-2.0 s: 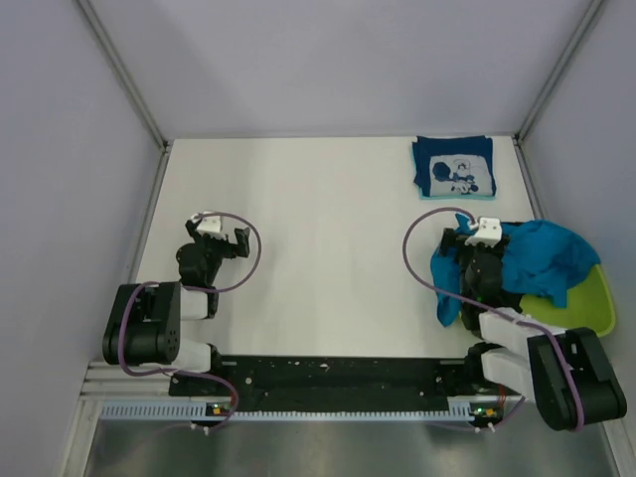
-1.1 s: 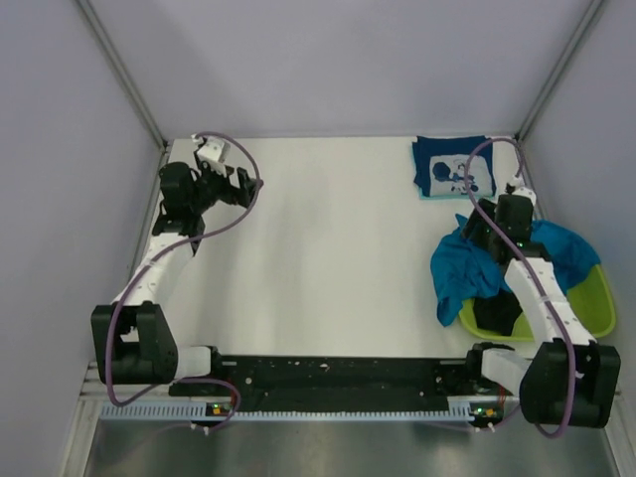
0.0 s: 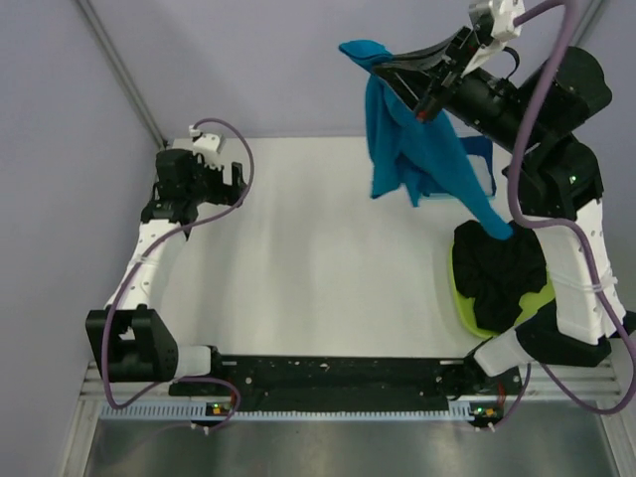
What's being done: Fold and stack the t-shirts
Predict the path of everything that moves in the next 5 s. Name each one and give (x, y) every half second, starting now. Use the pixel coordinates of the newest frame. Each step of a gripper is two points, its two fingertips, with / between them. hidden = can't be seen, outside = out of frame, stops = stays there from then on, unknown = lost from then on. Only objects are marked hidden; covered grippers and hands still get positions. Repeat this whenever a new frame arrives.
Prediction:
teal t-shirt: (419, 142) (285, 193) (327, 229) (328, 230) (328, 228) (349, 224) (360, 236) (360, 236) (361, 234) (373, 233) (382, 238)
robot's left gripper: (215, 179)/(246, 187) (158, 175)/(196, 178) (190, 207)/(216, 219) (200, 232)/(222, 244) (198, 228)/(222, 240) (219, 221)/(240, 238) (295, 222)/(306, 237) (337, 253)/(345, 265) (285, 200)/(285, 200) (298, 253)/(307, 282) (317, 286)/(315, 319)
robot's right gripper: (375, 61)/(376, 59) (341, 77)/(342, 76) (365, 178)/(387, 172) (301, 299)/(313, 273) (303, 304)/(303, 303) (395, 203)/(395, 203) (413, 225)/(414, 225) (422, 233)/(423, 233) (432, 214)/(433, 213) (413, 175)/(414, 175) (408, 173)/(408, 173)

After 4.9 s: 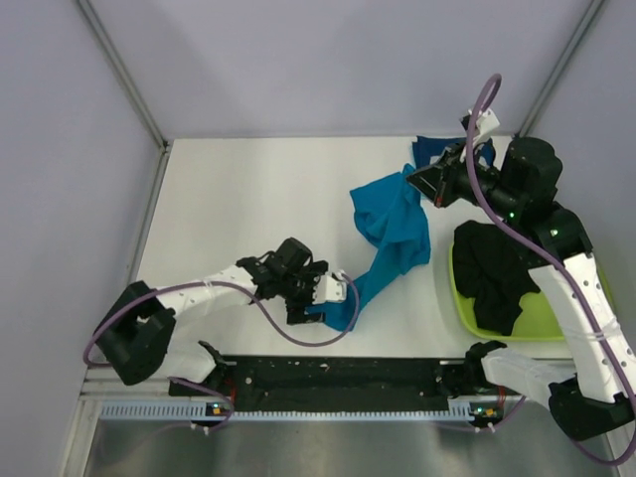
teal t-shirt: (385, 241) (369, 216) (364, 204) (356, 188) (311, 124) (300, 166) (306, 226) (306, 236) (311, 232) (319, 219) (319, 217)
robot's left gripper: (316, 287)/(314, 320) (314, 281)/(314, 281) (218, 185)/(218, 185) (214, 168)/(214, 168) (160, 69)/(160, 69) (201, 196)/(214, 210) (231, 274)/(239, 297) (205, 306)/(211, 332) (202, 292)/(202, 292) (204, 253)/(204, 253) (203, 259)/(203, 259)
robot's right gripper: (408, 174)/(408, 173) (417, 166)/(418, 166) (457, 147)/(458, 146) (405, 81)/(406, 81) (436, 10)/(436, 10) (401, 185)/(401, 185) (384, 260)/(384, 260) (397, 272)/(397, 272) (405, 279)/(405, 279) (387, 210)/(388, 210) (388, 208)/(388, 207)

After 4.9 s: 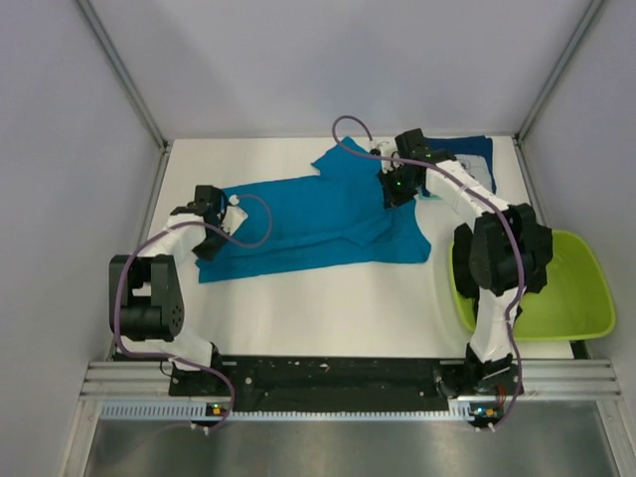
teal t-shirt: (319, 217) (319, 217) (319, 217) (319, 217) (315, 228) (316, 250) (317, 255) stops
robot's left gripper: (202, 258)/(202, 258) (192, 244)/(205, 253) (182, 207)/(199, 215) (204, 264)/(218, 283) (197, 271)/(197, 271) (172, 282)/(185, 301) (323, 252)/(323, 271) (362, 277)/(357, 295) (353, 280)/(353, 280) (340, 261)/(340, 261) (344, 272)/(344, 272)
robot's right gripper: (386, 207)/(387, 207) (381, 203)/(383, 202) (381, 185)/(395, 185) (411, 248)/(431, 247) (420, 265)/(421, 265) (415, 313)/(428, 312) (402, 260)/(402, 260) (401, 282)/(401, 282) (399, 280)/(400, 280) (400, 281)/(401, 281) (378, 223)/(392, 223)

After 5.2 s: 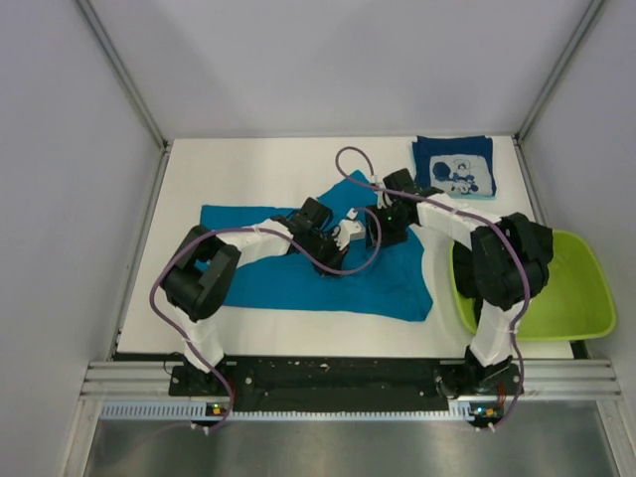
robot's left gripper: (342, 277)/(342, 277) (342, 277)/(342, 277) (340, 268)/(340, 268) (335, 260)/(339, 262) (322, 246)/(328, 250) (347, 244)/(351, 248) (343, 254)/(343, 254) (331, 245)/(333, 247) (299, 216)/(308, 230) (220, 298)/(224, 318) (216, 314)/(216, 314)
robot's right gripper: (367, 248)/(381, 245) (373, 253)/(374, 253) (389, 250)/(389, 250) (383, 245)/(393, 245) (406, 235)/(415, 235) (406, 294)/(407, 294) (407, 294)/(408, 294) (408, 294)/(409, 294) (416, 288)/(432, 289) (418, 314)/(434, 315) (421, 322)/(422, 322)

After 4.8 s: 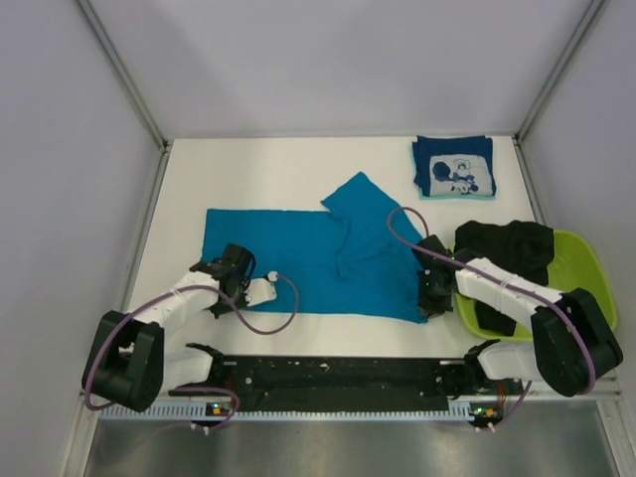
teal t-shirt: (320, 258) (318, 280) (319, 282) (319, 282) (319, 282) (319, 283) (317, 285) (315, 293) (314, 303) stops
robot's left gripper: (217, 308)/(217, 308) (200, 324)/(204, 342) (202, 206)/(224, 225) (184, 228)/(209, 233) (196, 223)/(216, 228) (204, 233)/(215, 235) (212, 239)/(212, 239) (208, 249)/(208, 249) (201, 270)/(201, 270) (199, 251)/(199, 251) (200, 265)/(200, 265)
robot's right gripper: (424, 316)/(425, 316) (422, 332)/(436, 333) (380, 188)/(405, 185) (357, 186)/(374, 182) (359, 194)/(370, 192) (361, 206)/(361, 206) (370, 217)/(371, 217) (395, 260)/(395, 260) (404, 293)/(405, 293) (401, 299)/(402, 299) (404, 315)/(405, 315)

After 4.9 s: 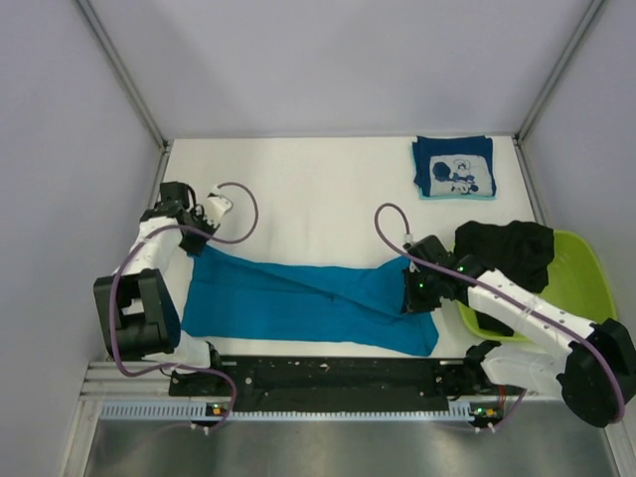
robot's left gripper: (200, 250)/(200, 250) (185, 267)/(199, 285) (247, 261)/(250, 267) (352, 277)/(356, 290) (361, 291)/(361, 291) (354, 294)/(355, 299) (344, 312)/(344, 312) (339, 319)/(332, 335) (287, 242)/(295, 256) (228, 258)/(232, 262) (221, 254)/(231, 262)
robot's right gripper: (403, 311)/(404, 311) (398, 314)/(413, 314) (376, 279)/(377, 279) (405, 282)/(405, 282) (405, 282)/(405, 282) (404, 282)/(405, 282) (405, 282)/(405, 282) (406, 278)/(410, 279) (404, 266)/(415, 268) (411, 271)/(412, 271) (414, 263)/(423, 264)

